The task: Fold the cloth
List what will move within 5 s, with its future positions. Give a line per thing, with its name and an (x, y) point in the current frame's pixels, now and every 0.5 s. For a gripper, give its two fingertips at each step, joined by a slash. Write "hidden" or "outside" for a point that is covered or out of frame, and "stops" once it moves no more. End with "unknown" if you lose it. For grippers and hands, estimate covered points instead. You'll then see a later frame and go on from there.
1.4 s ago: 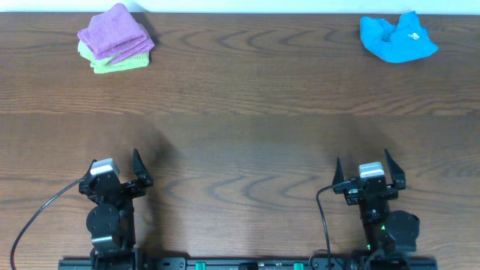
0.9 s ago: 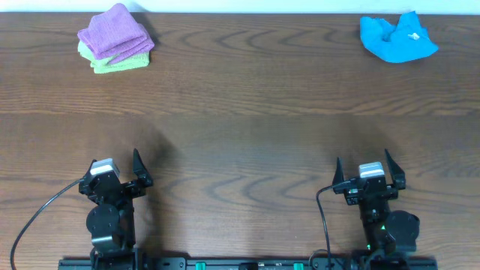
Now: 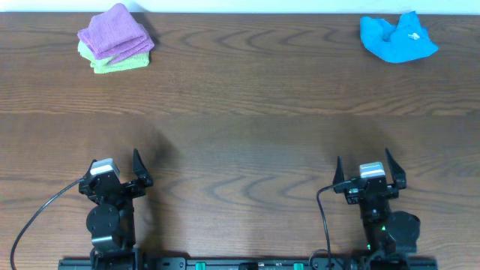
blue cloth: (397, 40) (397, 40) (397, 40) (397, 40) (397, 40) (397, 40) (397, 40) (391, 36) (378, 49) (420, 49) (350, 146)
robot's right gripper: (340, 158)/(383, 150) (373, 139)/(422, 144) (420, 65)/(468, 81) (410, 15)/(449, 26) (385, 16)/(415, 26) (374, 30)/(398, 39) (372, 39)/(387, 44) (379, 32)/(379, 32) (404, 13)/(404, 13) (447, 15)/(447, 15) (386, 107)/(386, 107)

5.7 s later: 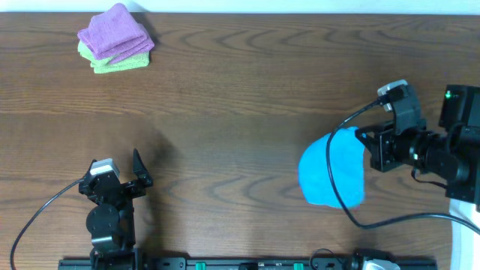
blue cloth: (333, 170) (268, 88) stops
robot's right gripper: (357, 132)/(357, 132) (267, 97)/(287, 87) (291, 92)/(326, 82) (312, 79)/(341, 76) (304, 80)/(324, 81) (303, 77)/(318, 79) (301, 79)/(318, 81) (302, 75)/(317, 77) (305, 76)/(311, 77) (304, 77)/(304, 77) (303, 76)/(303, 76)

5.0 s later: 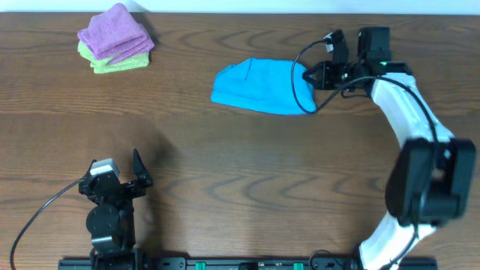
blue cloth: (265, 86) (270, 102) (272, 111) stops
robot's left gripper: (98, 161)/(136, 151) (98, 161)/(136, 151) (98, 161)/(136, 151) (97, 161)/(135, 152) (96, 160)/(136, 152) (127, 152)/(163, 154) (194, 176)/(210, 205) (199, 183)/(210, 211) (193, 162)/(208, 181) (215, 121)/(233, 127) (231, 101)/(258, 99)
robot's right gripper: (303, 76)/(303, 76) (300, 146)/(300, 146) (288, 126)/(315, 109) (285, 98)/(316, 83) (337, 142)/(384, 122) (373, 239)/(426, 224) (356, 257)/(400, 232) outside/(382, 248) (351, 262)/(394, 229) (360, 240)/(409, 218) (368, 232)/(421, 215)

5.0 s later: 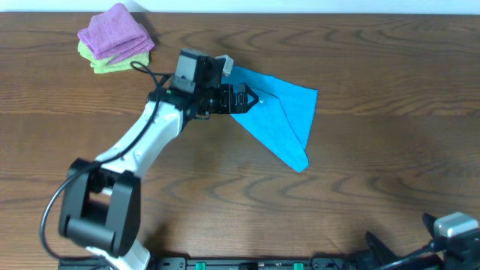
robot's left gripper: (231, 100)/(258, 99) (255, 106)/(283, 104) (258, 106)/(285, 99) (252, 104)/(279, 97) (250, 98)/(277, 91) (257, 98)/(271, 94) (263, 108)/(264, 108) (258, 117)/(258, 116) (251, 117)/(252, 117) (252, 135)/(252, 135) (247, 140)/(247, 140)
robot's right gripper: (368, 233)/(420, 215) (367, 225)/(419, 211) (376, 218)/(432, 206) (376, 218)/(433, 205) (377, 216)/(433, 204) (377, 216)/(433, 204) (375, 208)/(431, 198) (343, 131)/(354, 129) (297, 111)/(297, 111) (293, 112)/(293, 112) (291, 107)/(291, 107)

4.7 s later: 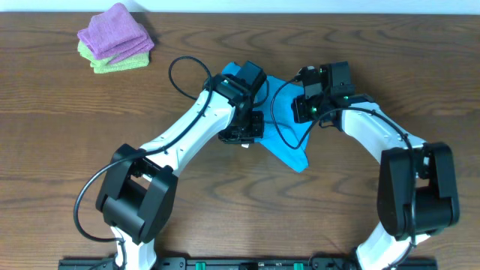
blue cloth: (270, 113) (268, 115) (266, 122) (265, 130) stops
robot's left gripper: (252, 141)/(253, 141) (241, 144)/(242, 144) (229, 156)/(230, 156) (215, 161)/(219, 161) (211, 143)/(230, 144) (194, 121)/(195, 121) (196, 129)/(197, 129) (192, 170)/(195, 169) (186, 183)/(212, 172) (192, 172)/(216, 162) (197, 176)/(219, 163)
robot's right gripper: (292, 105)/(292, 105) (291, 109)/(291, 109) (294, 110)/(294, 110) (296, 110)/(296, 110) (300, 101)/(300, 101) (301, 98)/(336, 87) (334, 181)/(378, 169) (317, 199)/(353, 191) (298, 206)/(327, 200) (293, 197)/(318, 195) (292, 189)/(315, 192)

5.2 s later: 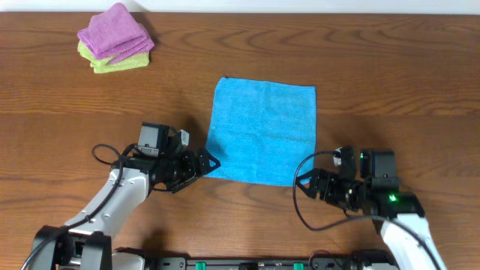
blue cloth: (262, 131) (262, 131) (262, 131) (262, 131) (262, 131) (262, 131) (262, 131) (262, 132) (262, 132) (264, 123) (267, 111)
robot's left gripper: (197, 177)/(220, 164) (201, 174)/(222, 160) (204, 175)/(221, 163) (206, 177)/(221, 165) (208, 174)/(219, 165) (209, 172)/(214, 169) (209, 168)/(215, 163) (208, 166)/(214, 162) (215, 158)/(215, 158) (222, 129)/(223, 129) (218, 113)/(219, 113)
robot's right gripper: (297, 181)/(316, 189) (297, 180)/(312, 189) (301, 180)/(317, 190) (293, 171)/(313, 186) (297, 175)/(312, 187) (303, 174)/(315, 184) (302, 170)/(314, 180) (301, 172)/(307, 178) (302, 178)/(302, 178) (309, 151)/(309, 151) (318, 136)/(318, 136)

